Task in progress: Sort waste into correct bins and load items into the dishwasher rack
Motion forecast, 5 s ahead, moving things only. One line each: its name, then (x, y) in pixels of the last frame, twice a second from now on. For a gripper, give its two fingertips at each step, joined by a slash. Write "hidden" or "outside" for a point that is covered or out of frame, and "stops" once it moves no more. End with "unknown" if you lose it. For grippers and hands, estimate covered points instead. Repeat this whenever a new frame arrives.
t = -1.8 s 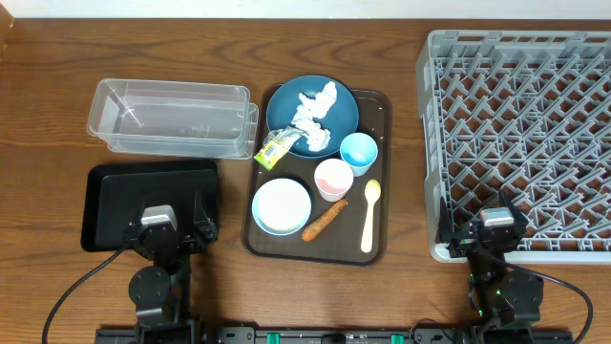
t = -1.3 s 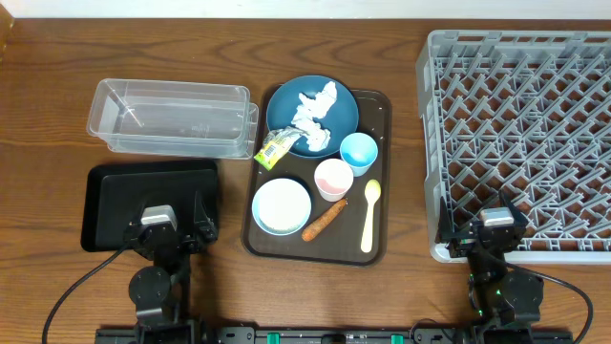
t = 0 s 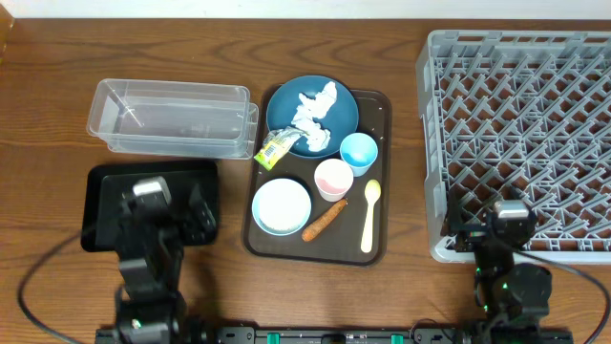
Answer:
yellow-green snack wrapper: (277, 147) (277, 147) (277, 147) hidden hidden hidden hidden hidden hidden (188, 133) (186, 132)
robot's left gripper: (150, 193)/(199, 184) (169, 157)/(220, 155) (206, 145)/(253, 150) (255, 140)/(297, 155) (269, 149)/(305, 169) (261, 143)/(298, 163) (274, 150)/(284, 155) (277, 136)/(279, 137) (196, 97)/(199, 98) (182, 99)/(208, 98) (263, 79)/(294, 86)
robot's right gripper: (451, 189)/(507, 186) (450, 156)/(505, 152) (444, 142)/(496, 138) stops

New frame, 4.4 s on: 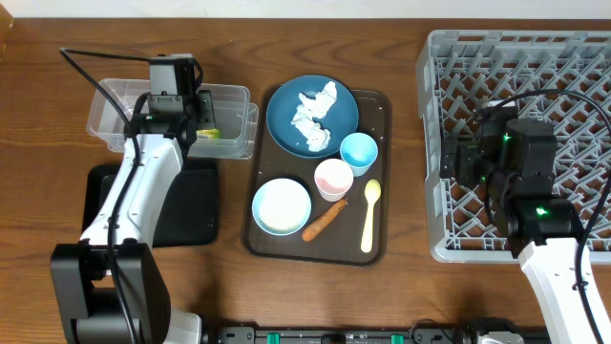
crumpled white napkin: (312, 133) (312, 133) (312, 133) hidden hidden hidden hidden (203, 123) hidden hidden (203, 123)
robot's left gripper: (178, 103)/(203, 101) (246, 75)/(277, 80) (297, 106)/(324, 114) (306, 124)/(332, 132) (309, 132)/(331, 139) (313, 125)/(317, 127) (235, 96)/(240, 96) (195, 100)/(220, 98) (248, 69)/(278, 74) (296, 83)/(324, 92) (301, 102)/(327, 111)

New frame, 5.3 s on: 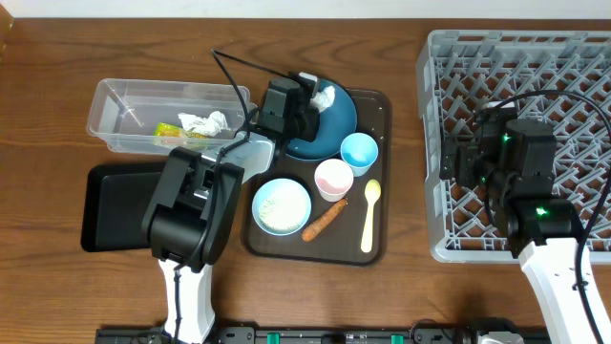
crumpled white napkin: (318, 101) (297, 101) (258, 121) (294, 129) (311, 131) (314, 132) (313, 134) hidden hidden (207, 122) hidden
robot's left gripper: (309, 106)/(318, 109) (300, 99)/(303, 100) (210, 96)/(214, 96) (197, 99)/(216, 98) (252, 91)/(282, 98) (291, 115)/(318, 125) (300, 130)/(314, 135) (299, 110)/(305, 113) (199, 98)/(208, 98) (178, 103)/(212, 100) (237, 113)/(270, 117)

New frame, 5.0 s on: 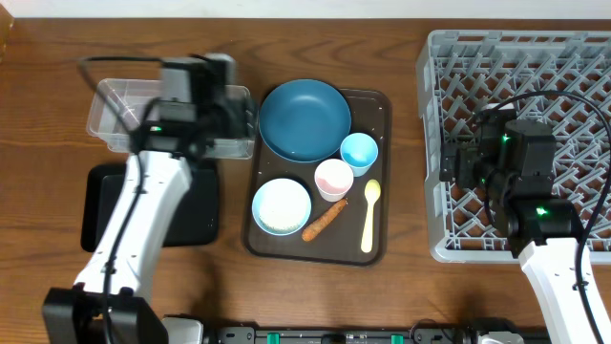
pink cup: (333, 179) (332, 178) (325, 175) (318, 172) (325, 158) (337, 141) (349, 123) (357, 122) stops
robot's left gripper: (230, 108)/(263, 111) (303, 167)/(332, 181) (318, 179)/(326, 183) (312, 177)/(313, 178) (277, 105)/(278, 105) (323, 97)/(323, 98) (342, 115)/(342, 116) (349, 120)/(349, 120) stops
robot's right gripper: (442, 146)/(494, 142) (442, 146)/(494, 142) (442, 146)/(494, 142) (442, 146)/(494, 142) (427, 123)/(476, 118) (376, 137)/(396, 103) (373, 141)/(388, 99) (361, 144)/(372, 97) (350, 149)/(357, 107) (351, 144)/(358, 105) (352, 140)/(358, 109)

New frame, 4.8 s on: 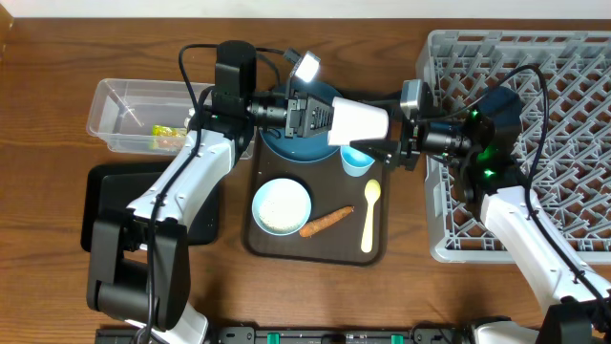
pink cup: (358, 122) (357, 121) (372, 101) (462, 92) (516, 87) hidden hidden (608, 178) (607, 180) (606, 181) hidden
robot's left gripper: (350, 120)/(350, 121) (349, 118)/(350, 121) (298, 110)/(304, 109) (243, 122)/(258, 121) (226, 118)/(244, 117) (226, 118)/(243, 117) (226, 119)/(243, 118) (225, 120)/(243, 119) (225, 120)/(243, 119) (225, 119)/(250, 118) (302, 112)/(326, 118)
robot's right gripper: (352, 141)/(358, 108) (352, 140)/(358, 110) (366, 113)/(384, 96) (437, 89)/(467, 85) (577, 116)/(608, 132) outside outside outside outside (568, 107)/(601, 130) (477, 92)/(514, 104)

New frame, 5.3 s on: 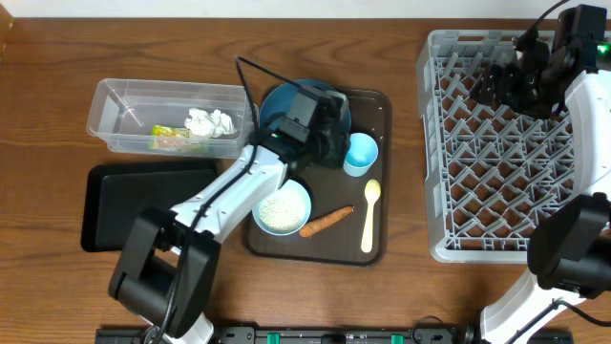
light blue cup: (359, 154) (359, 154) (358, 155) (360, 163) (351, 150) (333, 121) (318, 96) (317, 80) (315, 55) stops
robot's left gripper: (329, 137)/(352, 145) (334, 140)/(357, 149) (336, 146)/(358, 155) (351, 157)/(355, 159) (313, 116)/(316, 116) (285, 76)/(286, 76) (302, 91)/(302, 91) (299, 78)/(299, 77) (299, 64)/(299, 64) stops
robot's right gripper: (472, 94)/(510, 104) (472, 95)/(511, 104) (472, 95)/(511, 105) (472, 96)/(510, 106) (472, 93)/(516, 103) (424, 86)/(450, 74) (350, 122)/(355, 83) (342, 128)/(342, 86) (337, 99)/(339, 56) (331, 80)/(334, 35) (331, 86)/(327, 43)

